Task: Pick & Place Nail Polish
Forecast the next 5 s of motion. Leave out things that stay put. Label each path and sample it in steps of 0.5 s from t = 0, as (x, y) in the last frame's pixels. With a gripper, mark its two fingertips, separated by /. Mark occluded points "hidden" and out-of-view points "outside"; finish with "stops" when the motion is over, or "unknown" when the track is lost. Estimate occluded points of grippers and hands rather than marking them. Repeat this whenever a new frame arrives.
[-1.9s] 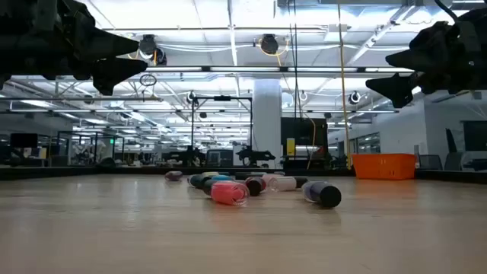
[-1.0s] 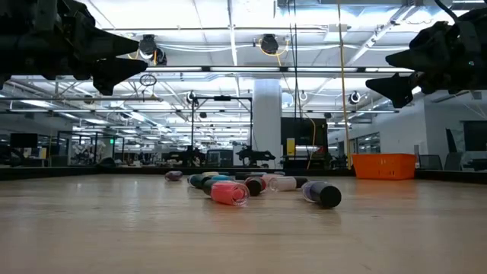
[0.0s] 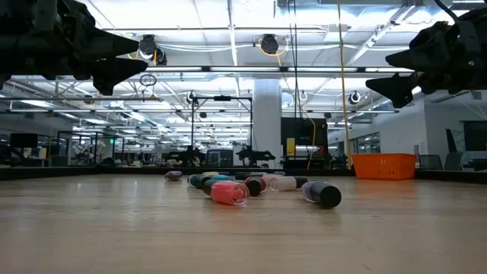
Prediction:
robot's left gripper: (149, 61)/(140, 43) (149, 61)/(140, 43) (149, 59)/(140, 44) (151, 72)/(150, 53) (171, 90)/(186, 81) (176, 156)/(195, 151) (168, 178)/(188, 175) (162, 180)/(173, 179) (184, 166)/(187, 166) (177, 161)/(169, 170) (175, 166)/(168, 172)

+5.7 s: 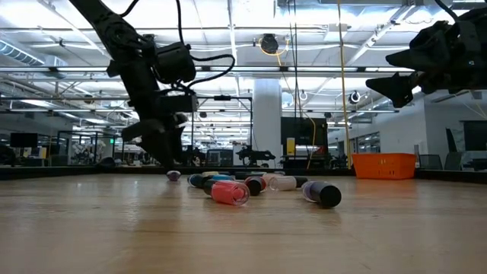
mauve nail polish bottle: (174, 176) (177, 176) (185, 176) (189, 176) (193, 176) (196, 177) (194, 177) (192, 177) (192, 177) (189, 172) (222, 89)
pale yellow nail polish bottle: (215, 175) (215, 175) (215, 175) (215, 175) (217, 175) (220, 175) (224, 175) (229, 176) stops
robot's left gripper: (183, 163)/(174, 170) (178, 176)/(166, 183) (179, 181)/(172, 185) (193, 177)/(191, 179) (202, 158)/(205, 160) (192, 168)/(205, 166) (191, 173)/(205, 172) (191, 187)/(203, 189) (194, 187)/(199, 192) (202, 187)/(203, 188) (246, 76)/(247, 74)

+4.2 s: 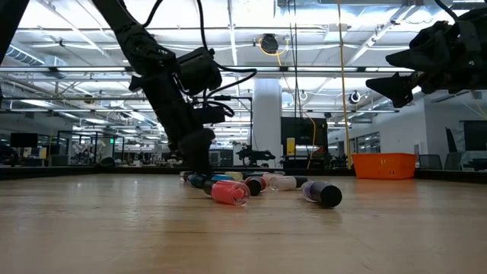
mauve nail polish bottle: (192, 177) (186, 170) (245, 36) (270, 40) (279, 50) (276, 60) (286, 60) (297, 57) (297, 55) (295, 53) (296, 61)
robot's left gripper: (196, 189)/(199, 191) (207, 170)/(207, 170) (259, 21)/(258, 19) (280, 20)/(279, 17) (287, 35)/(286, 32) (285, 47)/(284, 45) (292, 57)/(292, 55) (308, 46)/(308, 44) (307, 43)/(308, 41) (310, 39)/(311, 37) (307, 43)/(311, 32)
robot's right gripper: (387, 64)/(369, 87) (387, 64)/(369, 87) (387, 64)/(368, 87) (386, 46)/(367, 67) (384, 23)/(368, 57) (366, 58)/(363, 82) (332, 76)/(331, 90) (290, 57)/(294, 72) (290, 54)/(292, 64) (290, 48)/(290, 53) (289, 51)/(288, 57)

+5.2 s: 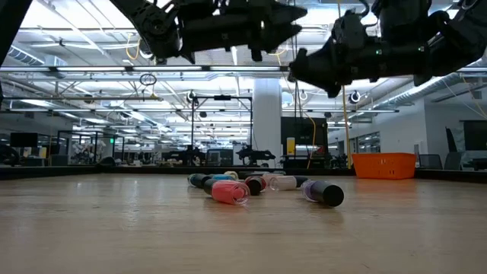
mauve nail polish bottle: (297, 65) (328, 109) (367, 132) hidden hidden hidden hidden hidden hidden hidden hidden
pale yellow nail polish bottle: (230, 176) (230, 176) (230, 176) (230, 176) (230, 176) (230, 176) (238, 176) (243, 176) hidden hidden hidden
pale grey-green nail polish bottle: (273, 174) (273, 174) (273, 174) (273, 174) (273, 174) (273, 174) (274, 174) (283, 174) stops
robot's left gripper: (302, 24)/(306, 9) (279, 48)/(288, 41) (252, 90)/(264, 88) (250, 93)/(261, 91) (239, 118)/(247, 117) (230, 160)/(232, 167) (231, 168)/(228, 179) (253, 161)/(254, 167) (234, 174)/(240, 176) (240, 189)/(239, 195) (238, 195)/(237, 200)
robot's right gripper: (289, 69)/(289, 75) (324, 114)/(328, 115) (370, 143)/(376, 142) (367, 146)/(383, 145) (337, 113)/(347, 122) (325, 89)/(331, 100) (327, 89)/(331, 100) (327, 89)/(331, 101) (328, 90)/(332, 102) (328, 93)/(332, 104) (331, 98)/(334, 110)

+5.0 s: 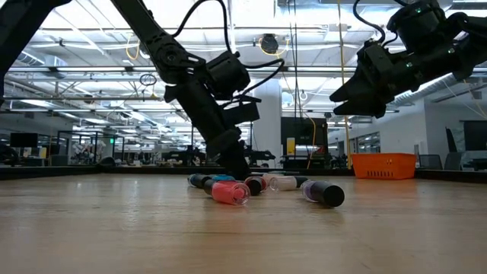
pale grey-green nail polish bottle: (285, 174) (285, 174) (286, 174) (286, 174) (286, 174) (286, 174) (286, 174) (286, 174) (286, 158) (298, 122) (339, 123)
robot's left gripper: (238, 195)/(237, 200) (238, 186)/(237, 188) (271, 96)/(271, 97) (265, 100)/(265, 101) (245, 127)/(248, 127) (238, 133)/(251, 132) (239, 139)/(251, 138) stops
robot's right gripper: (331, 98)/(334, 110) (331, 98)/(334, 110) (309, 73)/(311, 93) (298, 82)/(301, 102) (310, 136)/(317, 141) (296, 173)/(302, 170) (291, 177)/(296, 176) (292, 184)/(294, 183) (291, 177)/(292, 177) (303, 112)/(304, 113) (348, 118)/(350, 118)

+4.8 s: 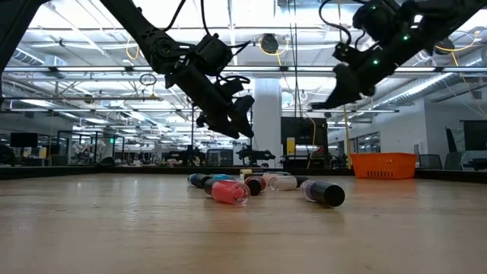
pale grey-green nail polish bottle: (318, 106) (371, 148) (383, 155) (348, 126) hidden hidden hidden (378, 143) hidden hidden hidden
robot's left gripper: (241, 137)/(254, 136) (241, 137)/(254, 136) (241, 137)/(254, 136) (241, 137)/(254, 136) (241, 137)/(254, 136) (241, 137)/(254, 136) (241, 138)/(253, 137) (241, 138)/(253, 136) (238, 136)/(251, 135) (248, 162)/(260, 161) (246, 157)/(255, 156)
robot's right gripper: (327, 107)/(328, 107) (378, 147)/(381, 146) (382, 153)/(385, 152) (354, 125)/(356, 126) (333, 39)/(330, 44) outside (360, 122)/(363, 122) (383, 140)/(387, 140) (376, 142)/(388, 141) (367, 134)/(378, 135) (351, 122)/(361, 125)

